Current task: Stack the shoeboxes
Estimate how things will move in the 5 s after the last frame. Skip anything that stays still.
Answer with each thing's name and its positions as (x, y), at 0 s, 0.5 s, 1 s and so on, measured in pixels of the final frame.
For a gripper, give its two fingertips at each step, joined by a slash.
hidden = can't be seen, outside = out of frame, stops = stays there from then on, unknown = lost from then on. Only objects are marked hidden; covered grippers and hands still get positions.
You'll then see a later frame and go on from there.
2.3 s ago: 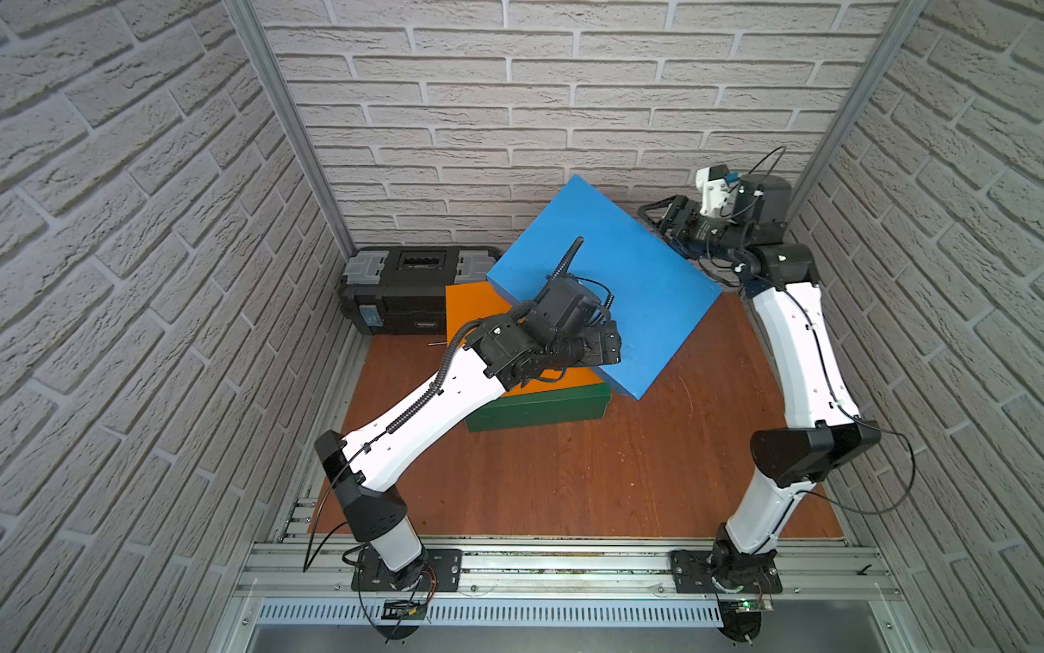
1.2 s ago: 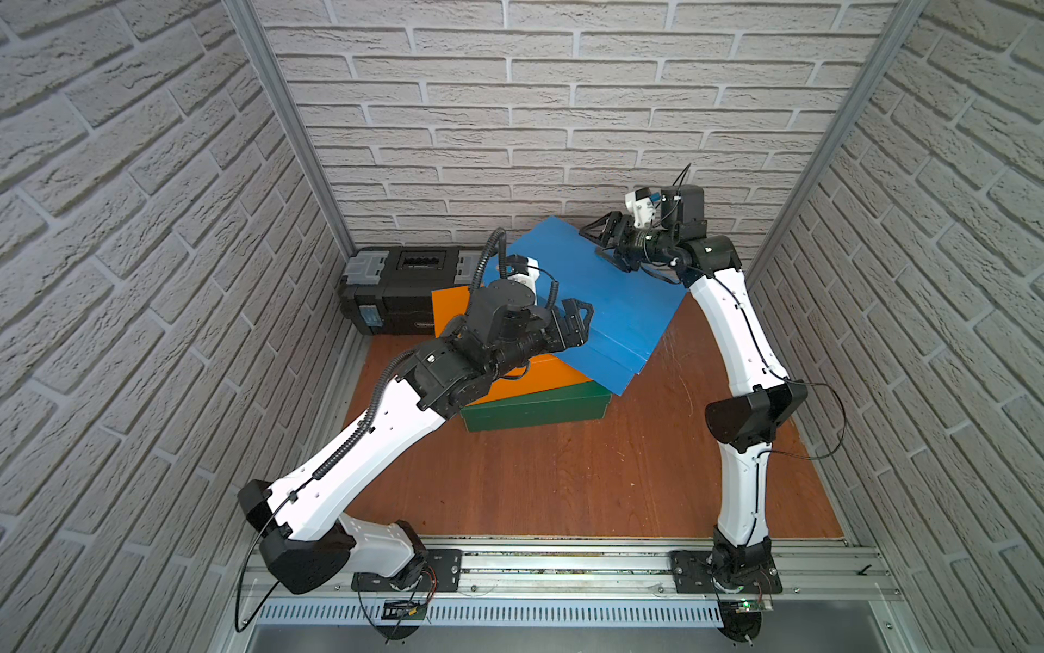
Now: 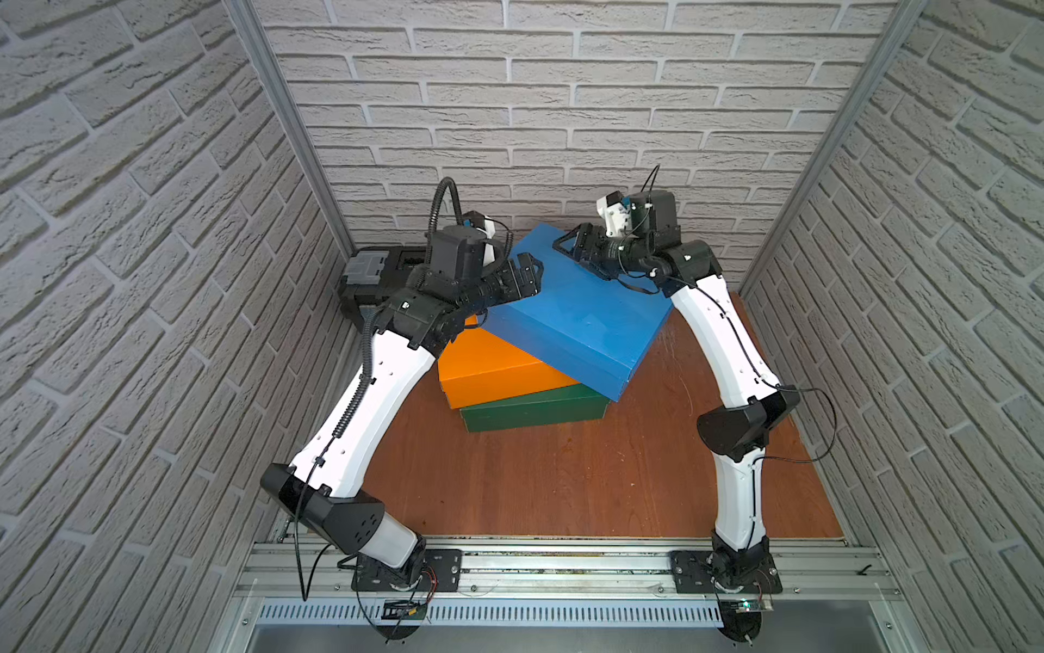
blue shoebox: (579, 310) (579, 310) (579, 310) (578, 309) (569, 302) (555, 297) (539, 295) (524, 298) (505, 303) stops
robot's left gripper: (498, 278)/(540, 266) (495, 283)/(535, 271) (494, 282)/(535, 272) (493, 282)/(533, 271) (491, 275)/(533, 265) (446, 259)/(488, 247) (456, 281)/(494, 269) (437, 320)/(477, 307) (420, 332)/(461, 316) (425, 323)/(464, 307) (428, 322)/(467, 305)
robot's right gripper: (556, 244)/(576, 259) (573, 241)/(594, 257) (674, 274)/(700, 293) (654, 299)/(679, 317) (639, 289)/(661, 304) (631, 282)/(652, 296) (609, 275)/(630, 287) (575, 260)/(596, 272) (549, 253)/(567, 265) (555, 254)/(575, 266) (557, 253)/(578, 266)

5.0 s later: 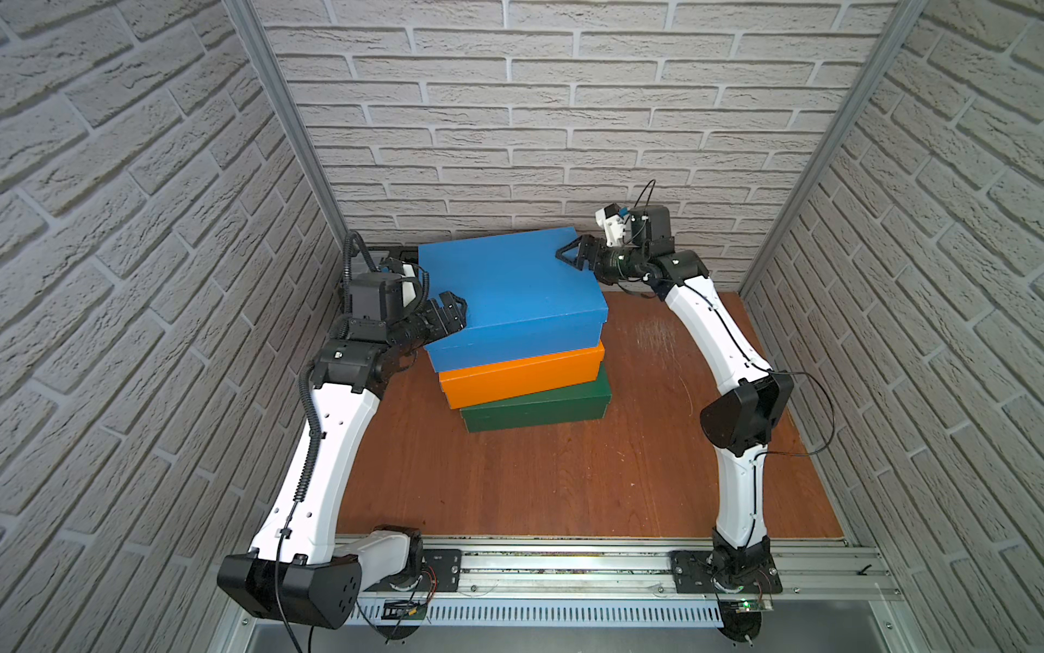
blue shoebox: (512, 299) (516, 299) (516, 302) (515, 303) (514, 304) (514, 304) (514, 304) (515, 304) (519, 304) (528, 305) (535, 305)
robot's left gripper: (428, 322)/(467, 305) (431, 324)/(470, 307) (431, 328)/(470, 311) (425, 328)/(465, 312) (407, 321)/(447, 303) (374, 335)/(408, 309) (394, 358)/(402, 348) (425, 359)/(427, 358) (444, 359)/(446, 357) (452, 356)/(454, 354) (456, 356)/(459, 354)
robot's right gripper: (557, 253)/(578, 266) (560, 250)/(580, 264) (558, 252)/(581, 267) (556, 252)/(579, 268) (561, 249)/(583, 266) (603, 244)/(620, 263) (615, 310)/(618, 312) (596, 329)/(598, 330) (598, 336)/(599, 337) (606, 346)/(608, 348) (611, 347)/(612, 348)

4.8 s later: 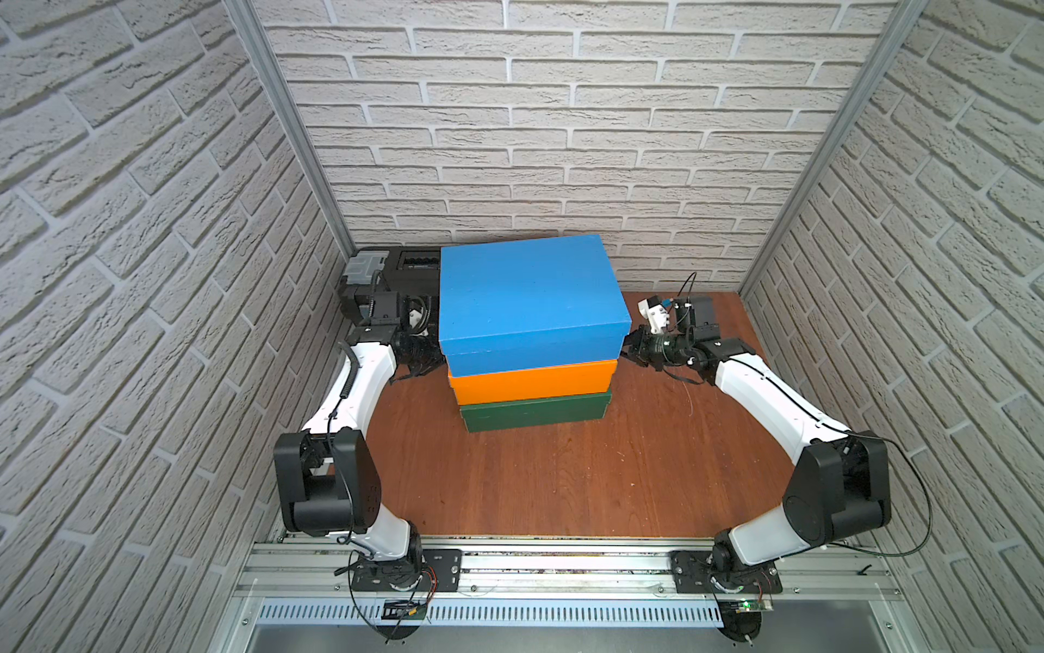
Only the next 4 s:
robot's left gripper: (455, 356)/(458, 354) (455, 358)/(461, 354) (426, 362)/(450, 344) (427, 371)/(450, 353) (431, 376)/(454, 358) (420, 374)/(446, 355) (386, 383)/(422, 363) (393, 400)/(432, 394) (390, 387)/(429, 381)
robot's right gripper: (609, 347)/(611, 348) (613, 347)/(615, 349) (611, 346)/(626, 356) (610, 348)/(625, 358) (614, 345)/(629, 355) (617, 342)/(637, 355) (648, 338)/(683, 351) (663, 377)/(702, 379) (664, 384)/(703, 384)

